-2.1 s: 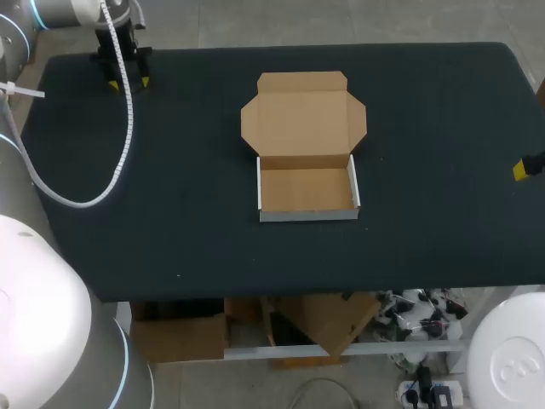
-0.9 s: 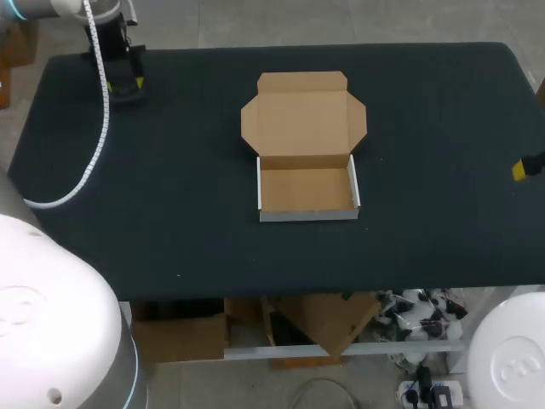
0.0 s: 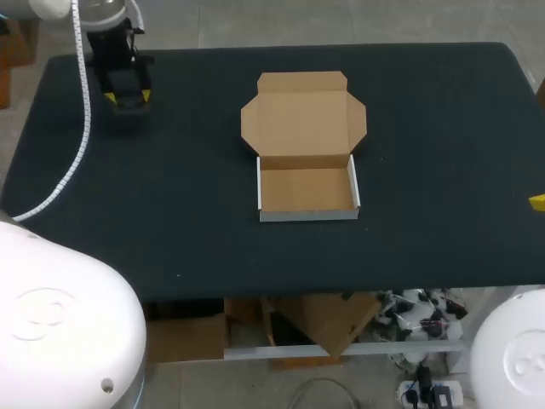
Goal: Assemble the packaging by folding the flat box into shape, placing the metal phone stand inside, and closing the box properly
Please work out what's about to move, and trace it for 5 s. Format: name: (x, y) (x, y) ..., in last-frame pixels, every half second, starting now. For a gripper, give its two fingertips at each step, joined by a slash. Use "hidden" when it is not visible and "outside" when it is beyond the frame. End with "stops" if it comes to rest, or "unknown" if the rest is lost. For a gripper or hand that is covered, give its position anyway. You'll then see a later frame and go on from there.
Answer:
dark metal phone stand: (129, 94) (135, 101) (142, 106) (146, 110) (147, 113) (155, 115) (168, 126) (198, 138) (232, 150) (258, 160) (281, 170)
left gripper: (116, 103)/(146, 101) (122, 110)/(153, 109) (129, 115)/(161, 115) (132, 119)/(164, 118) (133, 121)/(165, 121) (141, 123)/(173, 123) (153, 132)/(186, 134) (182, 142)/(216, 147) (216, 152)/(250, 160) (240, 161)/(275, 170) (263, 170)/(297, 180)
right gripper: (543, 180)/(529, 200) (543, 175)/(531, 206) (526, 176)/(515, 213) (502, 177)/(493, 214) (482, 177)/(473, 215) (477, 178)/(469, 215) stops

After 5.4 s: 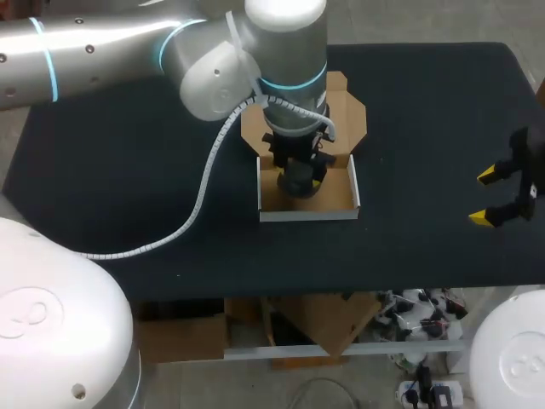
dark metal phone stand: (300, 178) (305, 187) (308, 188) stops
left gripper: (281, 177)/(315, 187) (288, 186)/(320, 197) (291, 186)/(323, 197) (290, 188)/(327, 197) (289, 191)/(331, 197) (290, 193)/(336, 197) (290, 200)/(336, 200) (290, 204)/(334, 203) (290, 204)/(334, 203) (287, 204)/(333, 203) (289, 211)/(336, 210)

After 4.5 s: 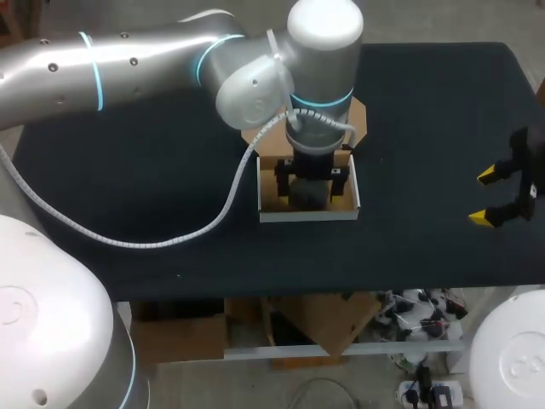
dark metal phone stand: (309, 189) (310, 191) (310, 199) (310, 210) (309, 215) stops
cardboard mailer box: (305, 147) (305, 148) (304, 155) (303, 166) (304, 171) stops
left gripper: (287, 204)/(333, 203) (289, 211)/(336, 210) (290, 222)/(337, 220) (289, 235)/(336, 233) (288, 242)/(336, 239) (286, 236)/(335, 233) (266, 215)/(316, 215) (240, 191)/(288, 193) (214, 166)/(252, 169) (207, 152)/(235, 152) (212, 145)/(232, 145)

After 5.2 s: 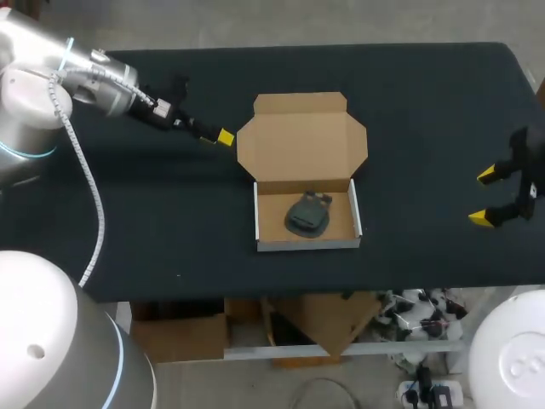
left gripper: (215, 143)/(232, 142) (229, 147)/(245, 145) (242, 152)/(256, 147) (248, 155)/(262, 149) (253, 155)/(264, 150) (258, 155)/(265, 151) (262, 154)/(266, 152) stops

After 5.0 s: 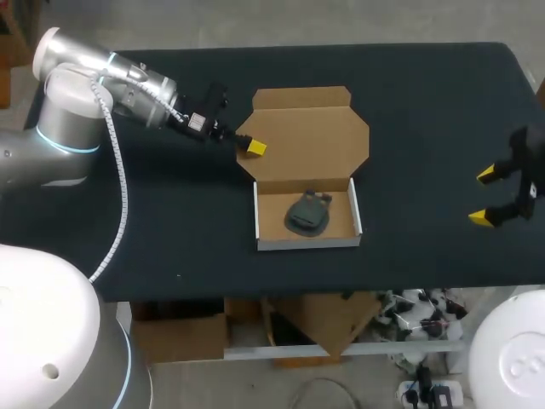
cardboard mailer box: (305, 169) (307, 172) (309, 175) (310, 179) (310, 181) (310, 183) stops
left gripper: (262, 153)/(265, 152) (265, 154)/(268, 153) (268, 154)/(270, 155) (269, 156)/(271, 157) (268, 158)/(271, 160) (268, 160)/(271, 161) stops
right gripper: (477, 178)/(468, 216) (472, 166)/(466, 206) (467, 154)/(463, 195) (462, 145)/(459, 188) (457, 141)/(456, 184) (454, 138)/(453, 182) (453, 135)/(452, 178) (452, 132)/(450, 175) (450, 130)/(447, 173) (436, 116)/(436, 161) (408, 90)/(412, 135)

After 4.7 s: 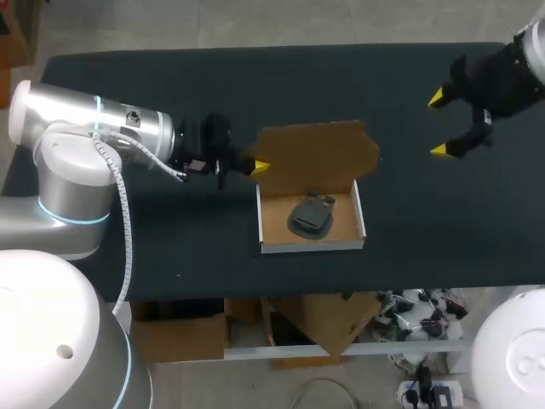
right gripper: (428, 106)/(430, 152) (394, 80)/(400, 124) (365, 64)/(372, 106) (343, 64)/(350, 104) (323, 72)/(330, 105) (308, 84)/(315, 114) (305, 97)/(312, 122) (303, 110)/(312, 130) (303, 117)/(311, 137) (301, 119)/(309, 141) (301, 125)/(309, 145)

